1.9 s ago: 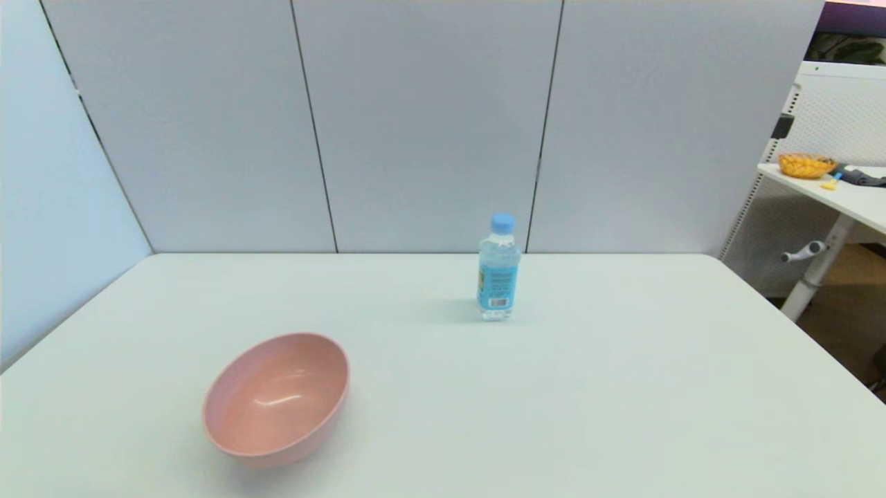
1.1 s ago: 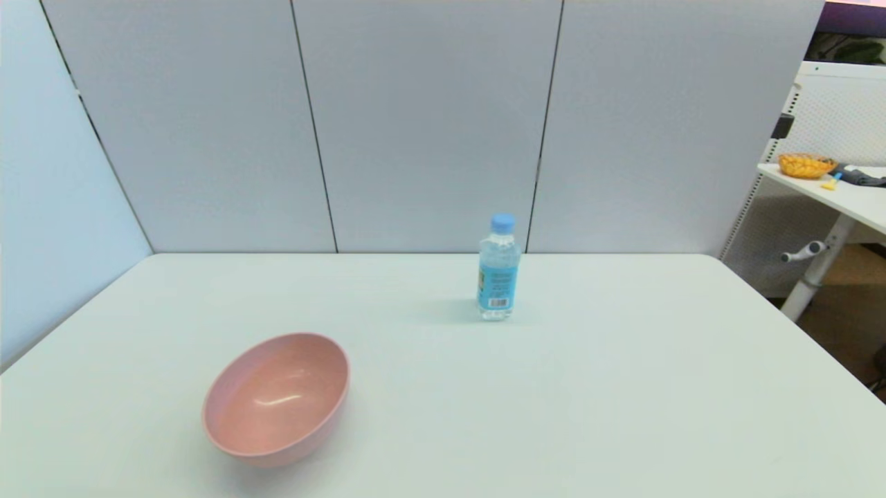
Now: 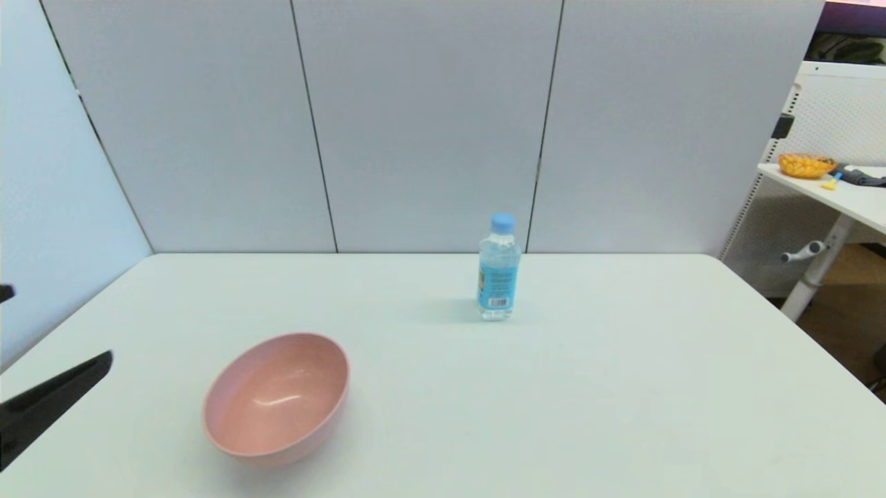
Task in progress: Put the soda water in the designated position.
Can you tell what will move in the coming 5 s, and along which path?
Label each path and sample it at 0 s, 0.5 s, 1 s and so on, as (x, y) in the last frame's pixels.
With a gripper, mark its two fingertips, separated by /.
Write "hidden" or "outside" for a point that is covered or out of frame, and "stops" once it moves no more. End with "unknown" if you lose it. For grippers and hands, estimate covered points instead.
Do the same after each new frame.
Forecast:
robot's left gripper: outside/(63, 398) (275, 197)/(342, 246) (412, 205)/(471, 238) (473, 238)/(534, 269) (483, 253)/(546, 281) (470, 243)/(534, 264) (474, 233)/(542, 247) (481, 247)/(547, 259) (484, 255)/(547, 266) (472, 245)/(531, 252) (470, 243)/(529, 250)

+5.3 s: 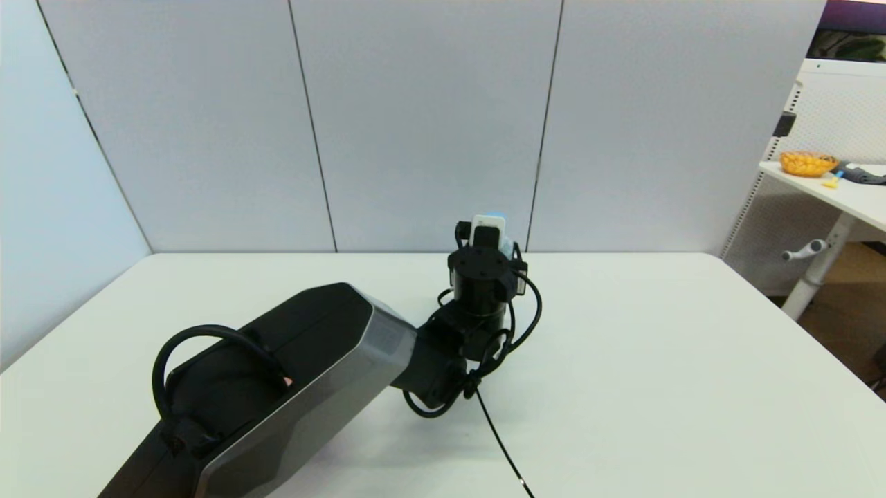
clear water bottle with blue cap and label: (491, 266) (490, 262) (463, 240) (373, 206) (294, 195) (301, 219) (293, 241) (299, 257) (305, 273) (315, 275) (321, 277)
robot's left gripper: (479, 242)/(518, 247) (484, 242)/(512, 245) (474, 220)/(503, 223) (374, 187)/(404, 193) (292, 170)/(323, 179) (308, 195)/(333, 203) (308, 218)/(325, 229) (316, 234)/(331, 247) (322, 245)/(337, 258) (336, 248)/(350, 262) (338, 251)/(353, 265)

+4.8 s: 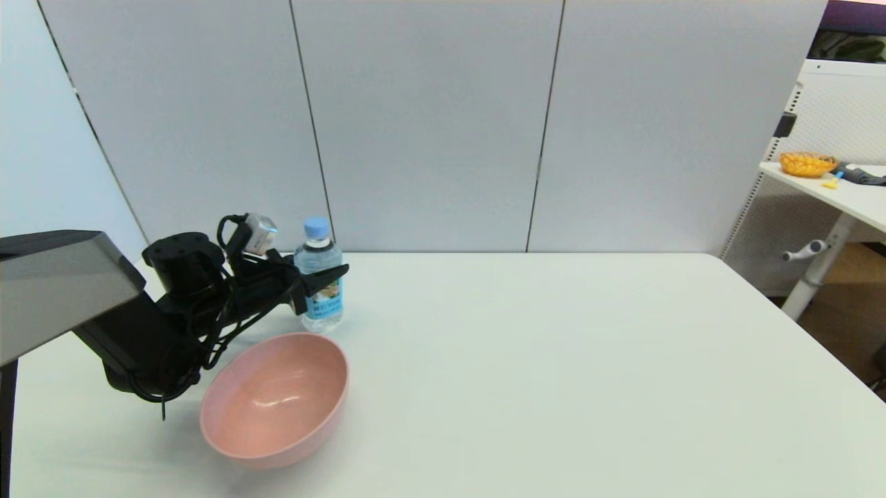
robot's left gripper: (338, 250)/(352, 264) (338, 251)/(353, 266) (334, 247)/(358, 270) (302, 223)/(332, 249) (220, 156)/(262, 180) (69, 178)/(136, 192) outside outside outside outside outside

